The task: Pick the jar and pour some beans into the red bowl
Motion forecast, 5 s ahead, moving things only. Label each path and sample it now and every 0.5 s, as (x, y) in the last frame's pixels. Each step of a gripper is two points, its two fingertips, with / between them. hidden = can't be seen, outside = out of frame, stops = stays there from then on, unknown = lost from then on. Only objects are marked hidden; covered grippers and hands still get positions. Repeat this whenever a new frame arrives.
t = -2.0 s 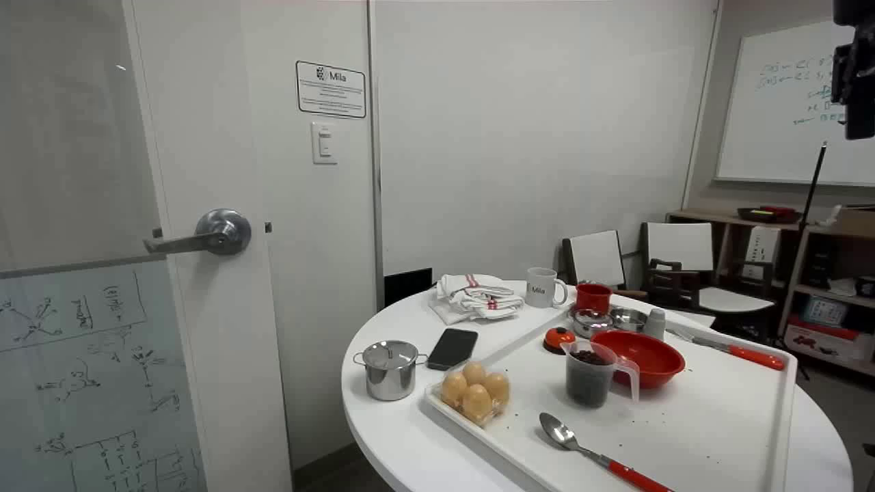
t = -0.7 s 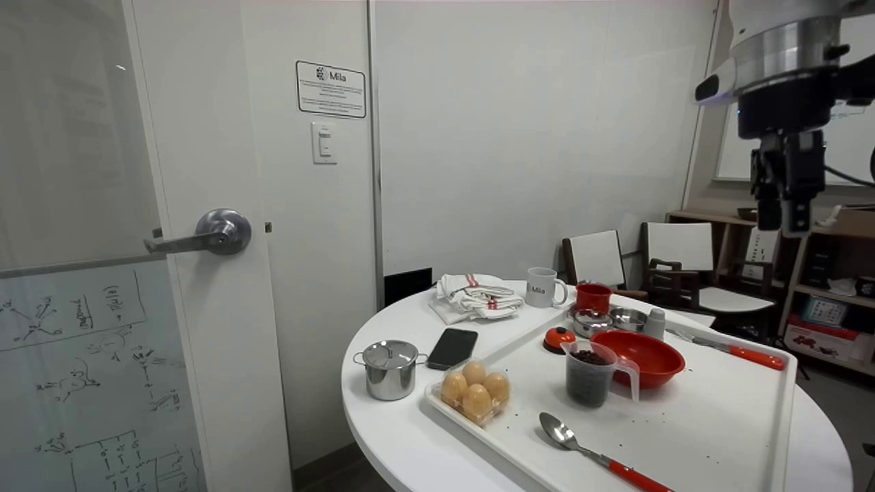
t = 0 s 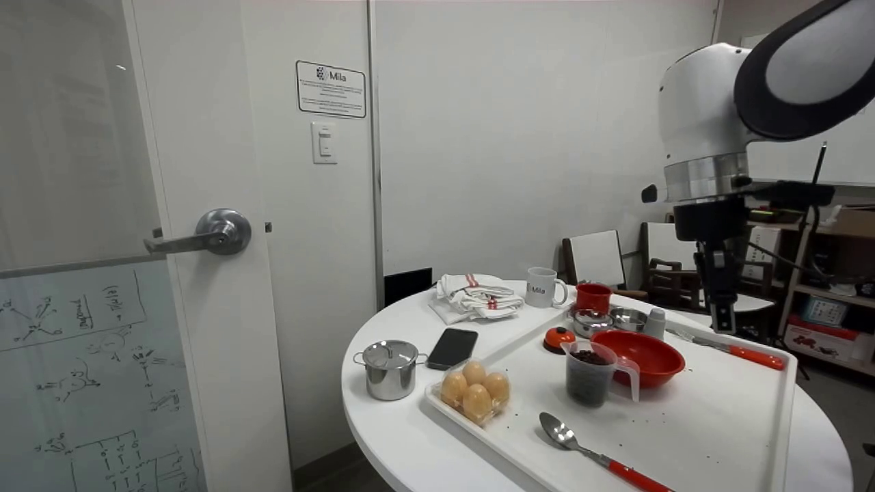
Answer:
clear measuring cup with beans: (593, 373) (593, 373) (593, 373) (593, 373) (592, 372) (594, 372) (599, 373) (609, 359) (616, 330) (644, 309) (685, 293)
gripper: (714, 313)/(723, 332) (681, 345)/(682, 366) (652, 350)/(645, 371) (643, 358)/(633, 380) (639, 369)/(634, 383) (633, 372)/(631, 379) (641, 375)/(639, 381) (657, 355)/(654, 360) (658, 327)/(647, 328) (680, 304)/(664, 304) (732, 277)/(716, 274)

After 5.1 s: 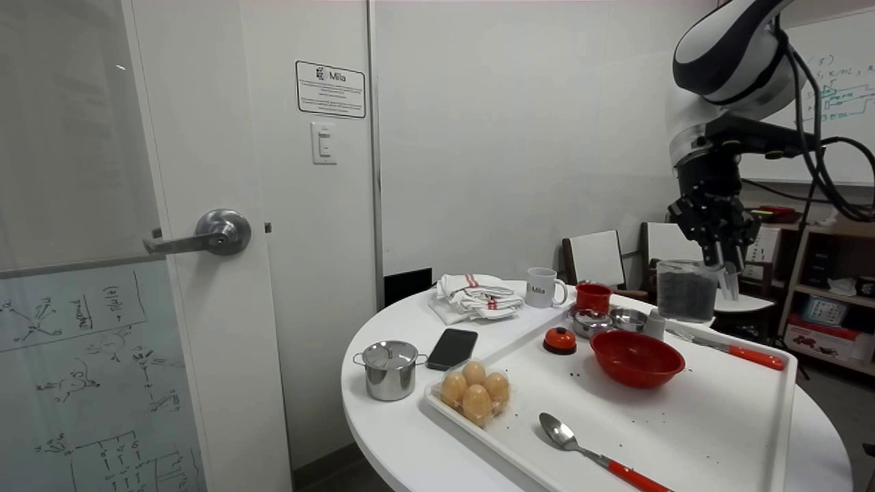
clear measuring cup with beans: (690, 291) (692, 294) (665, 313) (641, 321) (635, 323) (638, 325) (638, 318) (637, 314) (633, 318) (628, 309) (623, 335)
gripper: (736, 275)/(720, 272) (738, 277)/(722, 273) (701, 298)/(683, 294) (664, 301)/(647, 297) (653, 299)/(636, 294) (661, 296)/(643, 293) (663, 284)/(646, 281) (660, 280)/(643, 278) (651, 293)/(634, 290) (656, 280)/(639, 278) (648, 323)/(631, 320)

